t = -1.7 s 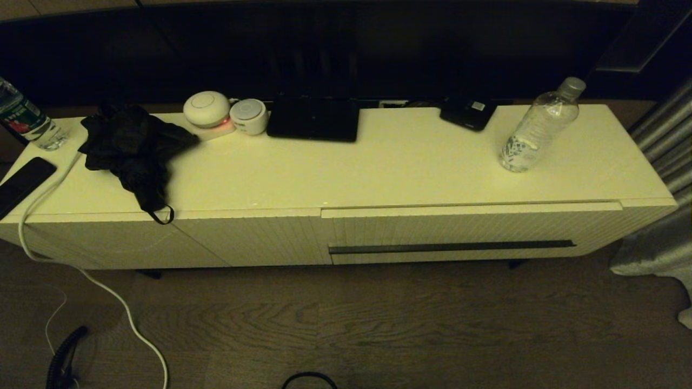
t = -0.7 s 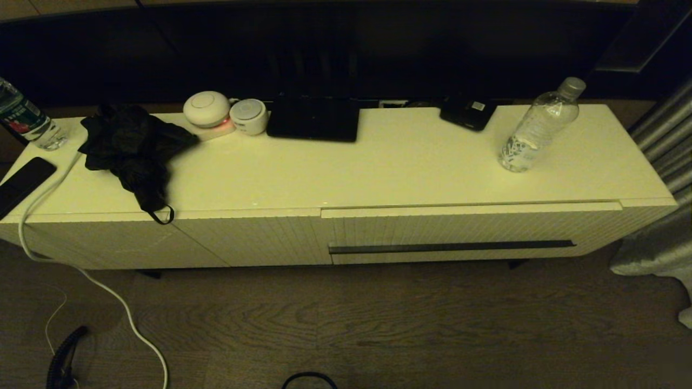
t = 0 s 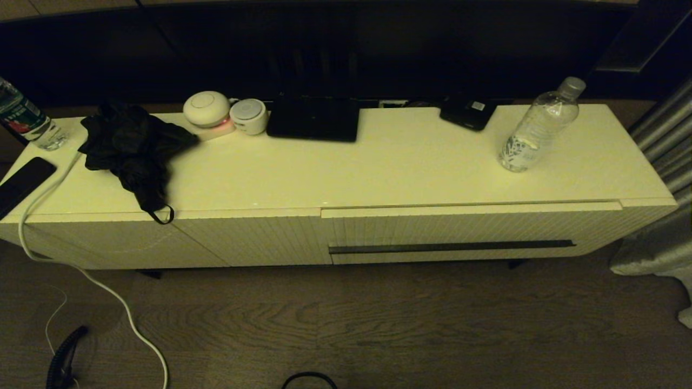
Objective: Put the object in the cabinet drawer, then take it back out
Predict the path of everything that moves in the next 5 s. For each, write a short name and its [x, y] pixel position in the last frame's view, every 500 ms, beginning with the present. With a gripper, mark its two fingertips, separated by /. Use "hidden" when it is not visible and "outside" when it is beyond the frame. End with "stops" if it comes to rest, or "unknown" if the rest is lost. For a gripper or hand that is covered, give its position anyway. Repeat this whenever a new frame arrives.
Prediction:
robot's right gripper: outside outside outside [584, 273]/[584, 272] [511, 296]/[511, 295] [489, 306]/[489, 305] [492, 310]/[492, 308] [493, 303]/[493, 302] [513, 312]/[512, 308] [518, 330]/[506, 291] [501, 334]/[490, 284]

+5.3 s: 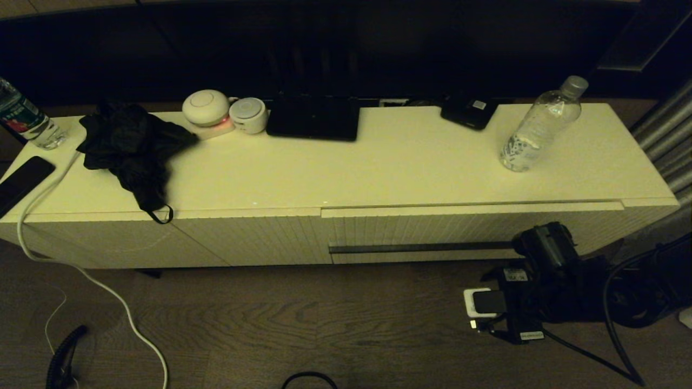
white cabinet drawer: [464, 228] [464, 228] [464, 228] [464, 228] [464, 228] [464, 228] [464, 228] [464, 228] [464, 229] [467, 234] [473, 247]
robot's right gripper: [490, 329]/[482, 278] [481, 315]/[475, 266] [476, 302]/[473, 254] [475, 295]/[473, 249] [474, 299]/[472, 253] [471, 288]/[471, 243] [468, 283]/[469, 239] [465, 282]/[466, 239] [467, 289]/[468, 246] [473, 312]/[471, 266] [488, 342]/[482, 290]

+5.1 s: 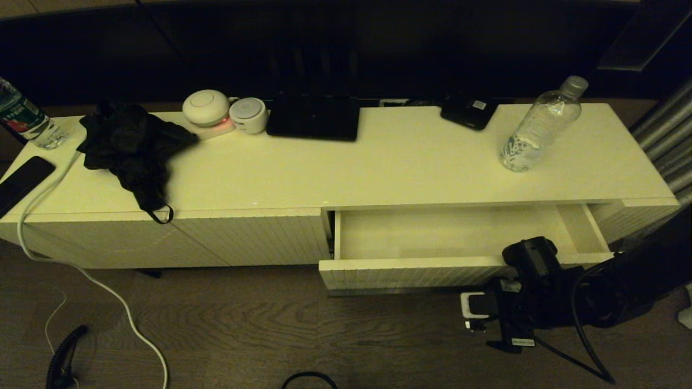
robot's right gripper: [490, 346]/[484, 293] [504, 357]/[500, 298] [555, 347]/[553, 298] [597, 298]/[597, 297] [534, 271]/[535, 271] [497, 247]/[498, 247] [490, 243]/[492, 243] [493, 233]/[494, 233] [490, 222]/[491, 222] [487, 233]/[488, 233] [492, 250]/[493, 250]

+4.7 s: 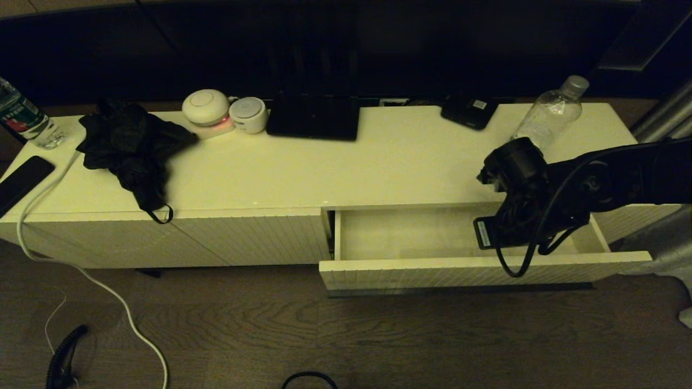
white cabinet drawer: [474, 249] [474, 251] [476, 256] [478, 265] [480, 274] [482, 283] stops
robot's right gripper: [489, 239]/[490, 239] [492, 254]/[493, 254] [499, 274]/[500, 274] [503, 294]/[504, 294] [507, 313]/[508, 313] [518, 333]/[519, 332] [526, 324]/[527, 324] [553, 255]/[554, 255] [577, 227]/[579, 227] [590, 190]/[592, 190] [563, 220]/[606, 231]

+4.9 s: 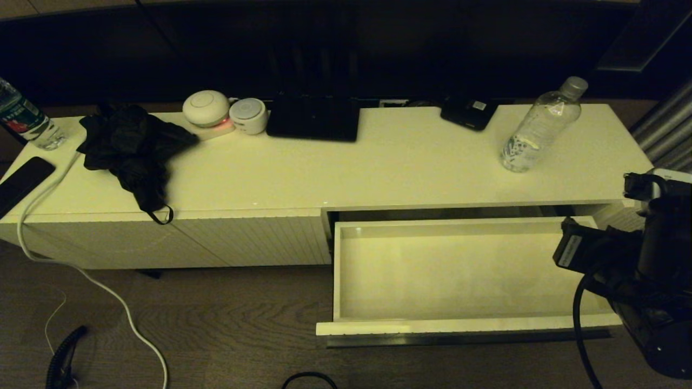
clear plastic bottle with grey cap: [541, 126] [541, 126] [541, 126] [541, 126] [541, 126] [542, 126] [545, 125] [550, 125] [553, 130] [547, 149] [540, 168]
robot's right gripper: [564, 219]/[602, 228] [556, 209]/[620, 228] [551, 164]/[619, 187] [535, 140]/[601, 163] [534, 132]/[599, 153] [523, 119]/[586, 136] [530, 112]/[591, 129] [533, 111]/[589, 127] [546, 114]/[578, 123] [541, 114]/[576, 116] [523, 150]/[559, 140]

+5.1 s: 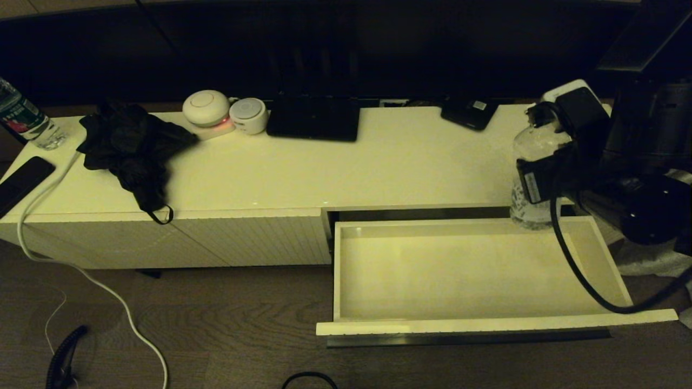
clear plastic bottle with grey cap: [540, 171] [529, 210] [519, 249] [508, 266] [497, 281] [486, 284] [475, 287] [464, 283] stops
robot's right gripper: [521, 160]/[556, 148] [521, 221]/[545, 195] [527, 261]/[533, 227] [524, 288]/[519, 254] [514, 293]/[505, 262] [514, 301]/[502, 264] [516, 309]/[500, 256] [514, 309]/[499, 249] [514, 311]/[515, 246] [491, 309]/[511, 252] [459, 279]/[499, 245]

